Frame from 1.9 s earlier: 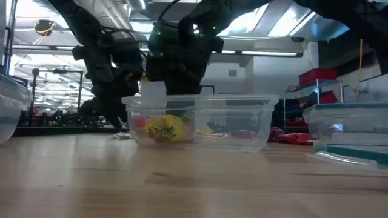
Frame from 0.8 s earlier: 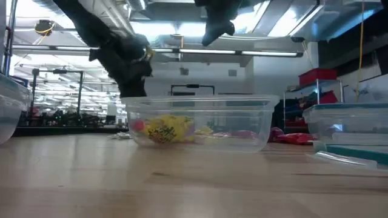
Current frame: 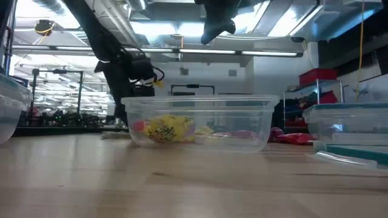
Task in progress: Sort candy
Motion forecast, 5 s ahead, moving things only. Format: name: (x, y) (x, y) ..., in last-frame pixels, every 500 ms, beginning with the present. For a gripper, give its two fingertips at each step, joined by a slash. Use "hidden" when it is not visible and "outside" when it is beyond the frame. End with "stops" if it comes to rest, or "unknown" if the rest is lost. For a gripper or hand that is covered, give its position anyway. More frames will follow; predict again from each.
yellow candy packet: (124, 134) (133, 93) (118, 127) (115, 137) stops
yellow Sour Patch packet: hidden hidden hidden hidden (140, 115) (159, 88) (181, 83) (184, 101) (182, 119) (182, 121) (182, 124)
left gripper: (130, 131)/(136, 130) (142, 94)/(145, 93) (128, 124)/(133, 123) (131, 126)/(136, 125) (136, 104)/(140, 103) (160, 73)/(164, 71) (180, 66)/(184, 64) (185, 84)/(189, 82) (176, 105)/(181, 103) (175, 109)/(183, 106) (170, 115)/(185, 113)
right gripper: (202, 44)/(233, 33) (201, 45)/(233, 32) (199, 44)/(233, 32) (200, 44)/(234, 32) (202, 43)/(235, 31) (210, 32)/(244, 19) (218, 23)/(252, 10) stops

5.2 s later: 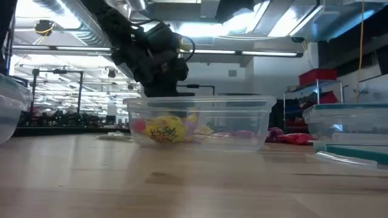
clear plastic container: (199, 122) (202, 124) (202, 124) (202, 124) (197, 121) (191, 119) (184, 118) (175, 119) (166, 120) (161, 119) (159, 119)
yellow Sour Patch packet: (161, 129) (170, 129) (170, 129) (170, 129) (159, 128) (148, 128) (137, 127) (127, 128) (118, 128) (112, 128) (109, 128)
yellow Sour Patch packet: (181, 125) (179, 128) (179, 128) (179, 128) (180, 127) (180, 126) (177, 126) (169, 126) (161, 126) (157, 126) (156, 127)
left gripper: (167, 117)/(185, 117) (145, 99)/(184, 99) (145, 94)/(181, 97) (124, 91)/(154, 93) (122, 82)/(152, 85) (120, 74)/(151, 78) (118, 70)/(148, 75) (115, 73)/(142, 76) (112, 76)/(137, 78) (108, 76)/(131, 81) (104, 74)/(125, 85)
right gripper: (218, 24)/(253, 11) (220, 24)/(254, 11) (221, 28)/(255, 16) (224, 112)/(257, 99) (220, 120)/(250, 110) (215, 128)/(244, 121) (210, 133)/(235, 128) (204, 133)/(224, 129) (198, 133)/(214, 131) (199, 128)/(210, 126) (206, 118)/(212, 116)

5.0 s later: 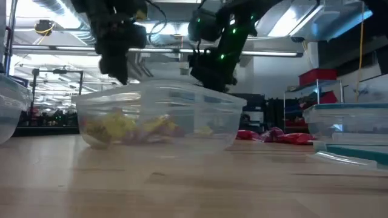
clear plastic container: (159, 119) (159, 119) (145, 104) (183, 91) (183, 85) (186, 106) (192, 122) (204, 123) (219, 123) (226, 123) (226, 123)
yellow Sour Patch packet: (109, 128) (109, 128) (107, 122) (149, 111) (146, 106) (147, 118) (150, 129) (160, 130) (174, 130) (180, 130) (180, 130)
yellow Sour Patch packet: (156, 127) (156, 127) (153, 122) (169, 108) (162, 103) (169, 115) (181, 124) (189, 125) (198, 127) (202, 127) (204, 128)
yellow Sour Patch packet: hidden hidden (213, 86) (221, 67) (221, 65) (222, 66) (211, 61) (197, 74) (185, 102) (181, 114) (183, 115)
left gripper: (104, 74)/(125, 85) (110, 106)/(129, 107) (121, 121)/(132, 123) (137, 108)/(153, 102) (136, 101)/(151, 93) (135, 103)/(155, 95) (127, 108)/(144, 94) (125, 102)/(137, 88) (130, 92)/(138, 80) (133, 82)/(141, 73) (135, 76)/(145, 67)
right gripper: (206, 118)/(212, 116) (206, 102)/(211, 100) (213, 81)/(219, 79) (221, 61)/(227, 59) (221, 61)/(226, 59) (221, 61)/(226, 59) (210, 53)/(216, 52) (197, 60)/(206, 59) (187, 82)/(200, 79) (177, 95)/(192, 93) (174, 106)/(190, 105)

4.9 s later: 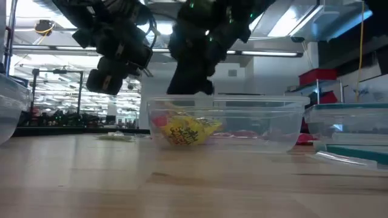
yellow Sour Patch packet: (181, 114) (187, 119) stops
yellow Sour Patch packet: hidden hidden hidden hidden hidden hidden hidden hidden hidden (200, 118) (199, 101)
left gripper: (135, 76)/(145, 67) (137, 78)/(144, 67) (138, 78)/(145, 67) (143, 81)/(151, 66) (148, 85)/(158, 72) (149, 90)/(160, 78) (138, 83)/(149, 72) (121, 73)/(133, 63) (122, 79)/(132, 64) (129, 81)/(139, 67) (132, 80)/(142, 67)
right gripper: (169, 102)/(185, 102) (186, 115)/(201, 113) (178, 90)/(197, 87) (195, 102)/(212, 101) (200, 127)/(218, 126) (204, 128)/(221, 128) (201, 118)/(227, 112) (196, 107)/(230, 97) (196, 123)/(212, 122) (201, 116)/(209, 115) (199, 92)/(205, 91)

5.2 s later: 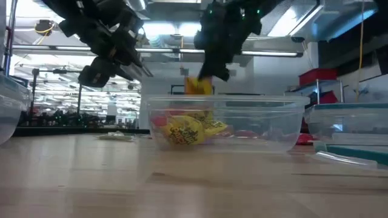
yellow Sour Patch packet: (198, 92) (197, 113) (190, 115) (188, 117) (186, 119) stops
left gripper: (133, 80)/(142, 67) (133, 82)/(141, 69) (133, 82)/(141, 69) (132, 82)/(141, 70) (130, 84)/(139, 71) (129, 85)/(138, 72) (128, 86)/(136, 73) (127, 86)/(136, 73) (128, 87)/(136, 75) (129, 89)/(137, 78) (130, 91)/(138, 81)
right gripper: (198, 81)/(204, 79) (199, 108)/(206, 107) (186, 109)/(194, 109) (181, 111)/(196, 110) (184, 114)/(205, 112) (190, 113)/(210, 111) (193, 124)/(211, 123) (196, 129)/(204, 128) (196, 121)/(202, 120) (192, 113)/(198, 113) (189, 105)/(195, 105)

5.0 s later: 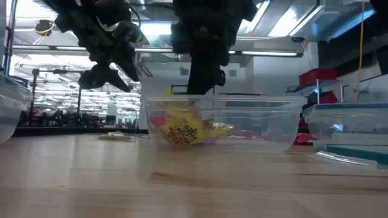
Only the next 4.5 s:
yellow Sour Patch packet: (181, 107) (190, 116) (188, 117) stops
left gripper: (130, 91)/(138, 81) (130, 91)/(138, 81) (129, 92)/(138, 81) (127, 91)/(136, 81) (119, 93)/(128, 83) stops
right gripper: (189, 105)/(195, 105) (187, 108)/(195, 107) (166, 105)/(193, 102) (165, 72)/(195, 72) (183, 93)/(194, 94) (184, 127)/(197, 127) (184, 130)/(197, 130) (188, 130)/(200, 130) (188, 128)/(200, 128) (191, 129)/(203, 129)

